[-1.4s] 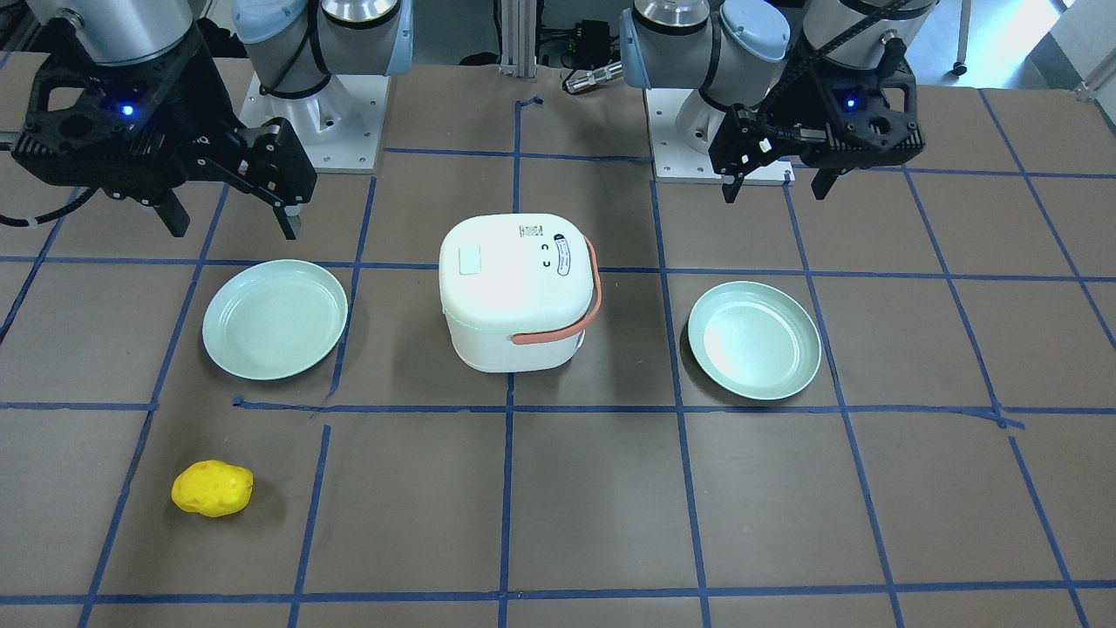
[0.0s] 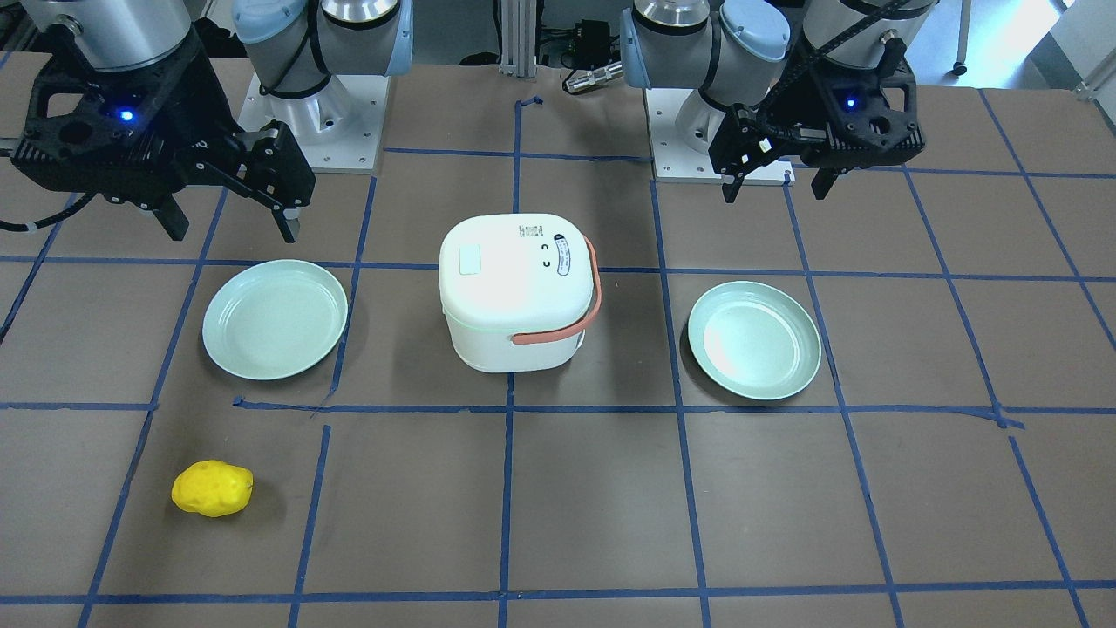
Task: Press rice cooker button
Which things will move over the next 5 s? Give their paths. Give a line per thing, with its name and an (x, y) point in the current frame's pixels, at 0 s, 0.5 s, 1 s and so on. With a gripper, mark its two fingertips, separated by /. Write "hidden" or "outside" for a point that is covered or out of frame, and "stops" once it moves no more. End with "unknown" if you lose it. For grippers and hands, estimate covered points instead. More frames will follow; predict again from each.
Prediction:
robot's right gripper: (289, 235)/(186, 232) (285, 239)/(209, 237) (296, 240)/(295, 240) (403, 236)/(403, 236) (446, 242)/(446, 242) (462, 249)/(461, 249) (465, 257)/(464, 257) (466, 263)/(466, 263) (467, 265)/(467, 265) (467, 266)/(467, 266) (471, 268)/(447, 270)

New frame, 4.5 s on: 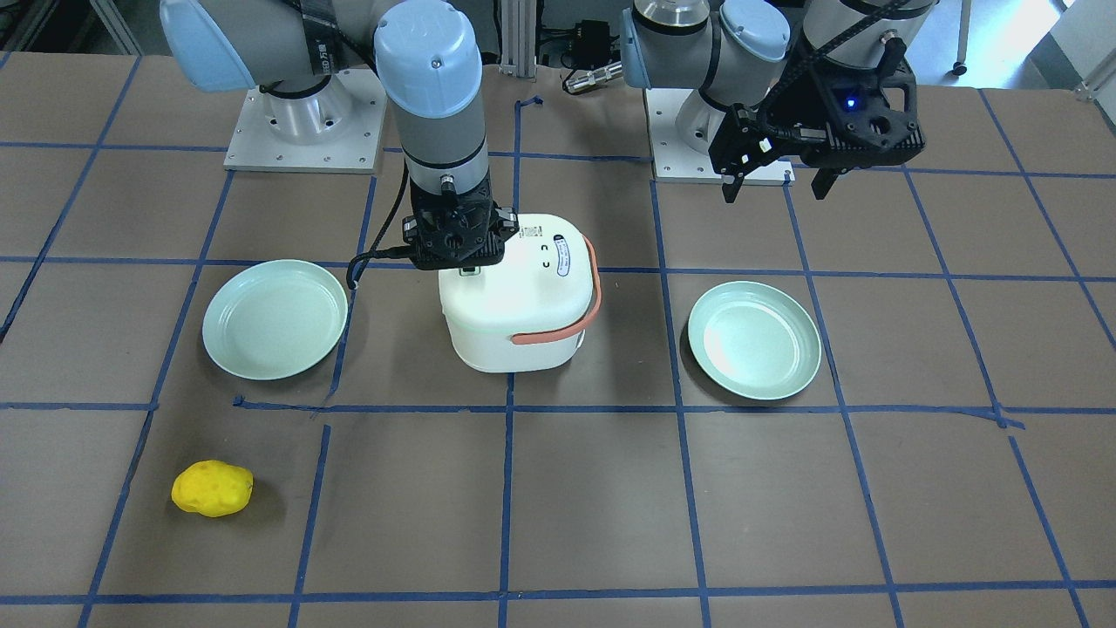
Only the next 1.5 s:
robot's right gripper: (467, 266)/(467, 266) (470, 268)/(451, 269) (438, 273)/(356, 272) (346, 277)/(249, 269)

